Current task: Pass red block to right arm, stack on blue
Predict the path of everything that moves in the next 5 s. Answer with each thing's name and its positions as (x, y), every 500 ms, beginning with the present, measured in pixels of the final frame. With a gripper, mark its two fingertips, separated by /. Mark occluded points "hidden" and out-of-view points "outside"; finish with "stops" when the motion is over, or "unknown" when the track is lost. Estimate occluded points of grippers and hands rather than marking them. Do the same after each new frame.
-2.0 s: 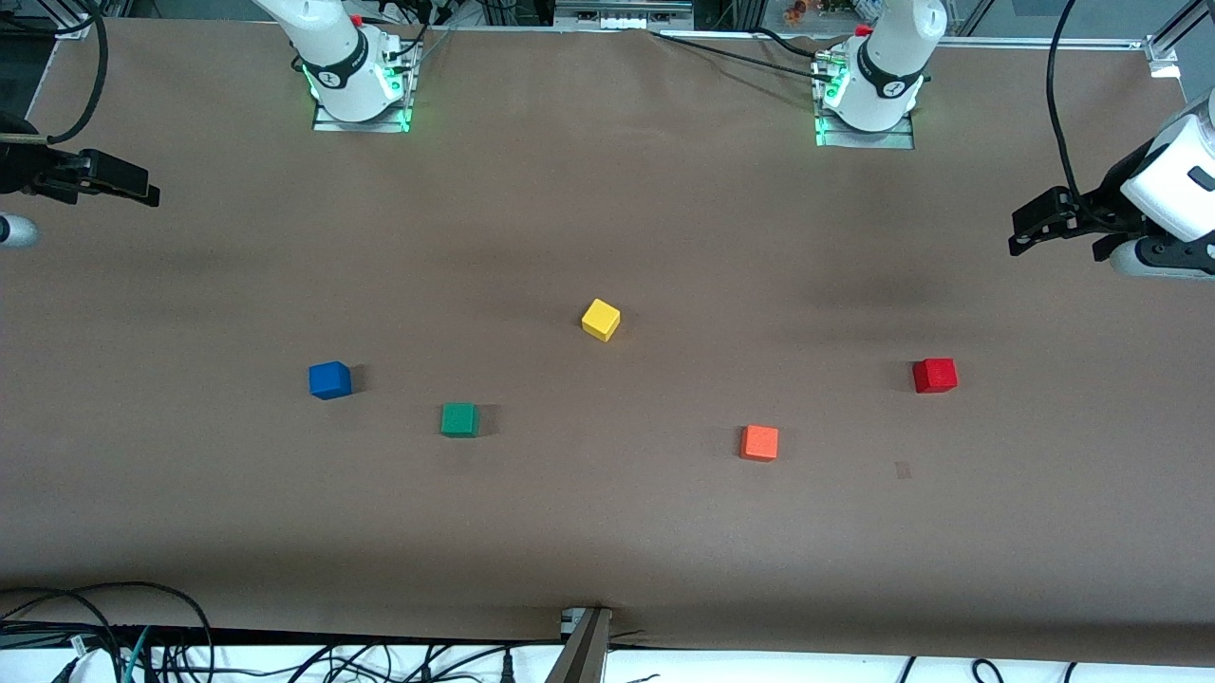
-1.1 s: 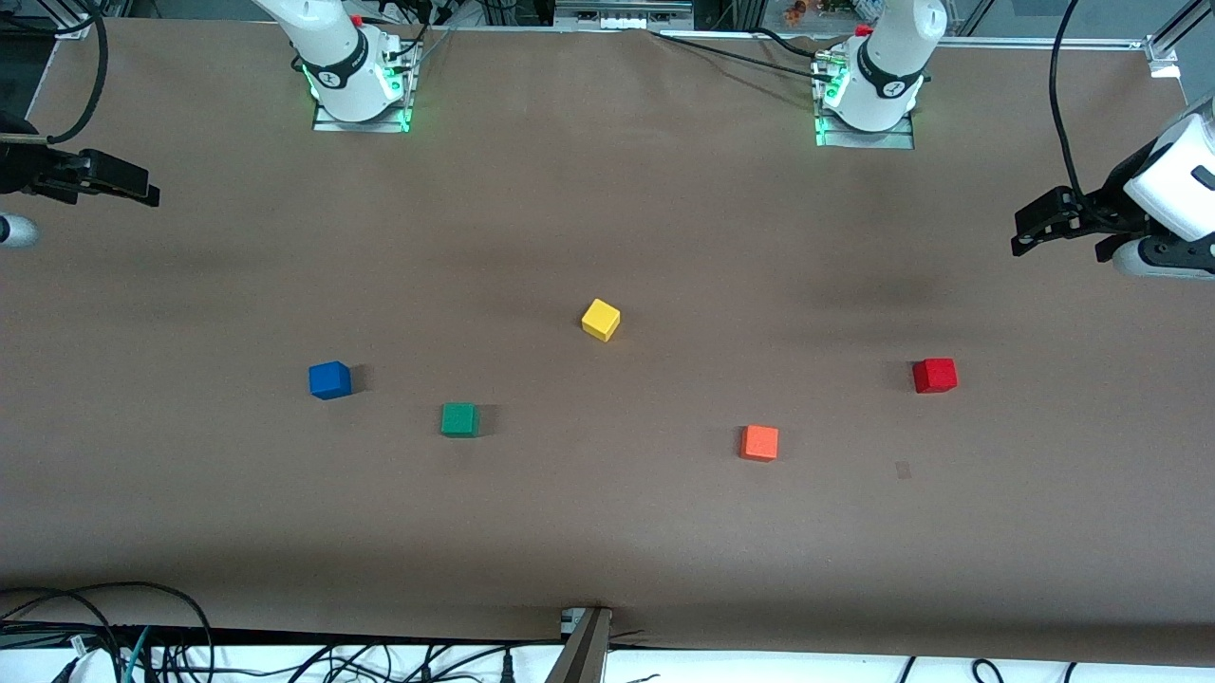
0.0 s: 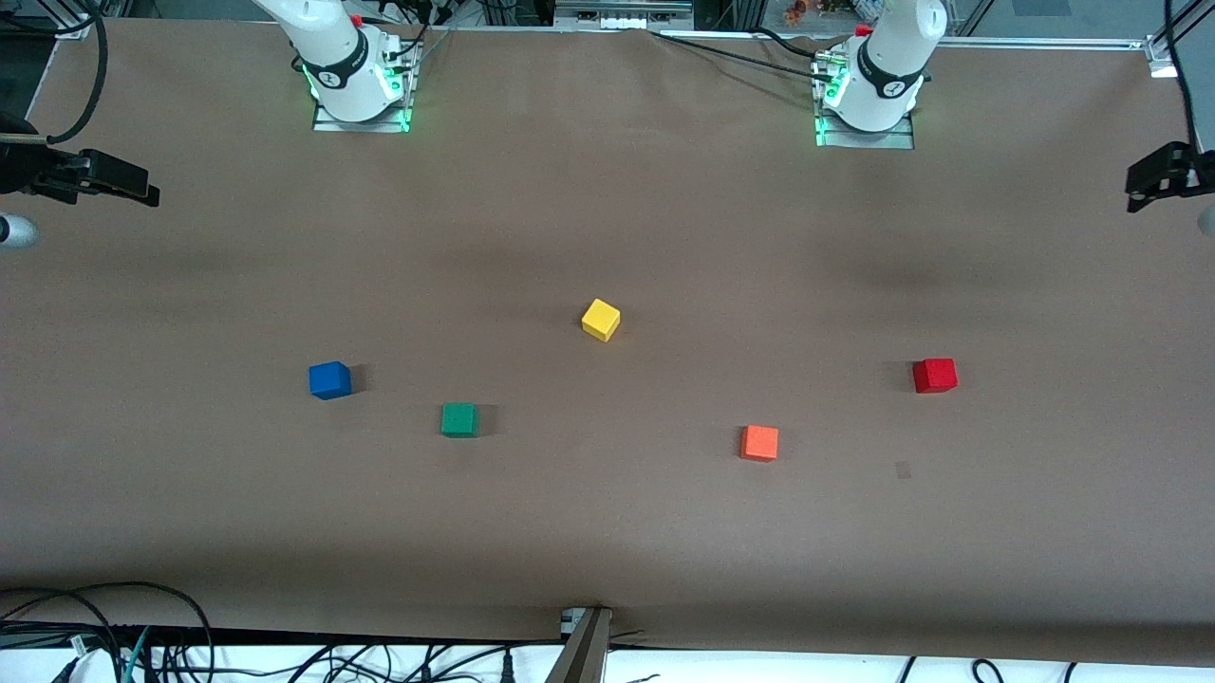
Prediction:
robot's left gripper: (1135, 205)/outside (1209, 246)/outside (1200, 284)/outside (1140, 319)/(1166, 372) (1076, 337)/(1090, 388) (1025, 338)/(1033, 389) (990, 339)/(996, 388) (967, 346)/(974, 395) (952, 356)/(959, 404) (946, 362)/(952, 410) (940, 361)/(946, 409)

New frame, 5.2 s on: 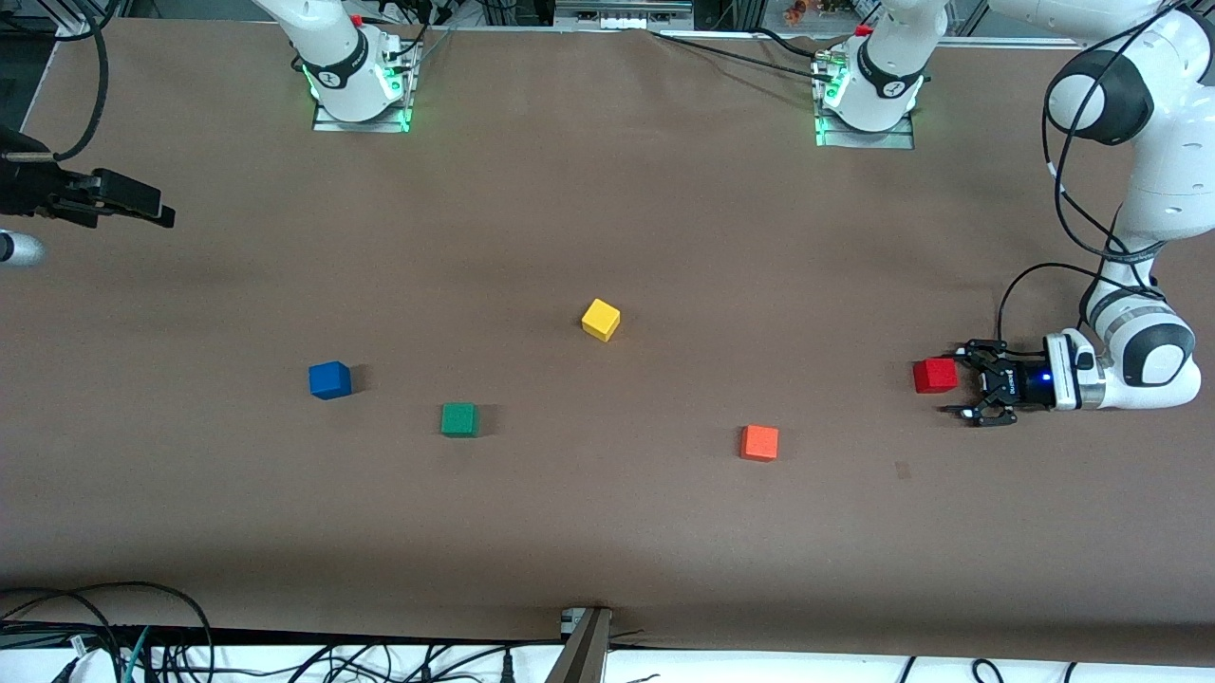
red block: (934, 376) (934, 381) (930, 385) (880, 390) (804, 396) (681, 394) (574, 384) (529, 371) (491, 356) (473, 343) (473, 344)
robot's left gripper: (940, 362)/(945, 409) (936, 371)/(939, 399) (933, 374)/(935, 403) (878, 377)/(876, 407) (817, 384)/(814, 422) (693, 380)/(690, 421) (570, 365)/(571, 408) (506, 344)/(510, 385) (488, 337)/(494, 378) (475, 326)/(482, 367) (475, 326)/(481, 367)
robot's right gripper: (98, 220)/(168, 219) (126, 242)/(189, 238) (167, 259)/(224, 252) (211, 272)/(264, 264) (298, 295)/(332, 286) (379, 324)/(388, 317) (428, 330)/(425, 326) (458, 340)/(459, 335) (472, 354)/(475, 351) (489, 356)/(494, 351) (491, 355)/(495, 352)

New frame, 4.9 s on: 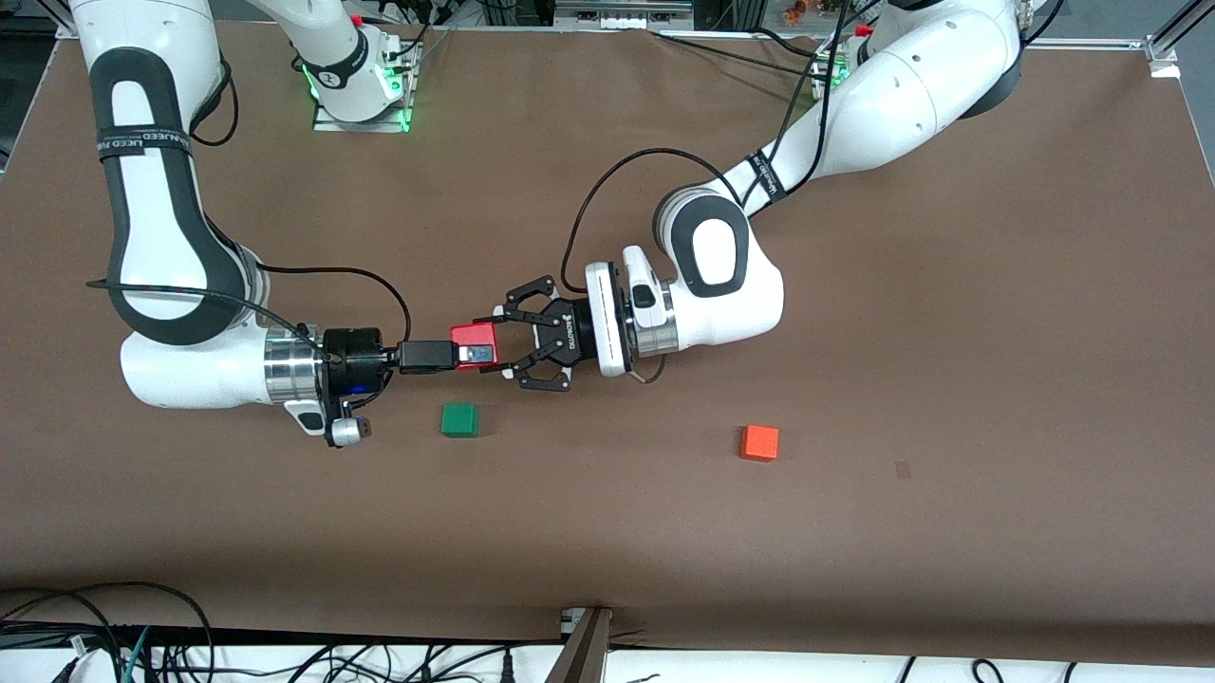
red block: (475, 343) (466, 347) (429, 355) (360, 367) (322, 382) (316, 380) (317, 372) stops
robot's left gripper: (475, 326)/(482, 367) (485, 318)/(498, 388) (541, 347)/(559, 420) (668, 366)/(698, 440) (806, 374)/(827, 446) (933, 367)/(945, 437) (1003, 355)/(1022, 424) (1029, 311)/(1064, 382) (961, 251)/(1014, 315) (891, 206)/(965, 246) (975, 213)/(1055, 239)
robot's right gripper: (492, 355)/(495, 352) (488, 357)/(492, 354) (442, 367)/(456, 361) (343, 383)/(370, 376) (313, 406)/(344, 399) (307, 398)/(338, 391) (307, 386)/(338, 378) stops

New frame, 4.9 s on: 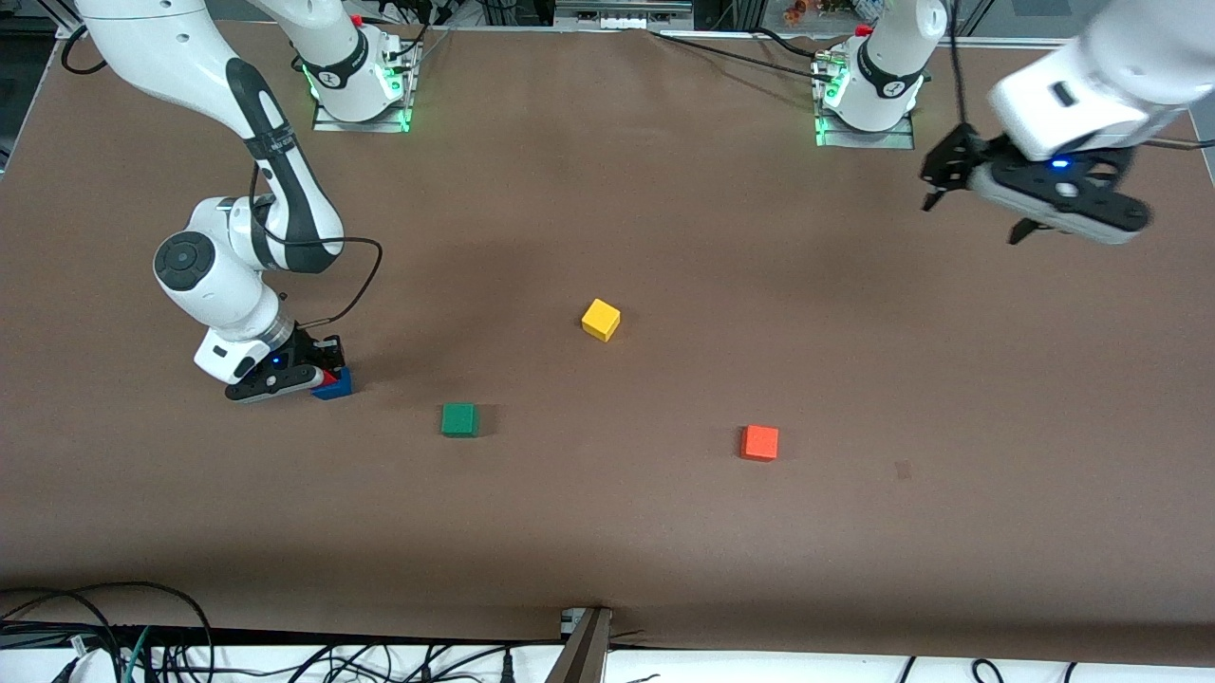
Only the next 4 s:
robot's left gripper: (933, 205)/(1012, 235) (1000, 225)/(1078, 241) (990, 234)/(1067, 241) (986, 241)/(1062, 249) (997, 245)/(1074, 251) (1019, 249)/(1099, 252) (1029, 244)/(1115, 250) (1043, 244)/(1129, 251) (1048, 246)/(1133, 252)
robot's right gripper: (305, 384)/(336, 376) (305, 387)/(336, 379) (303, 387)/(338, 379) (285, 388)/(339, 375) (235, 368)/(295, 351) (163, 315)/(230, 298) (120, 249)/(194, 228) (87, 214)/(165, 195) (80, 186)/(159, 175)

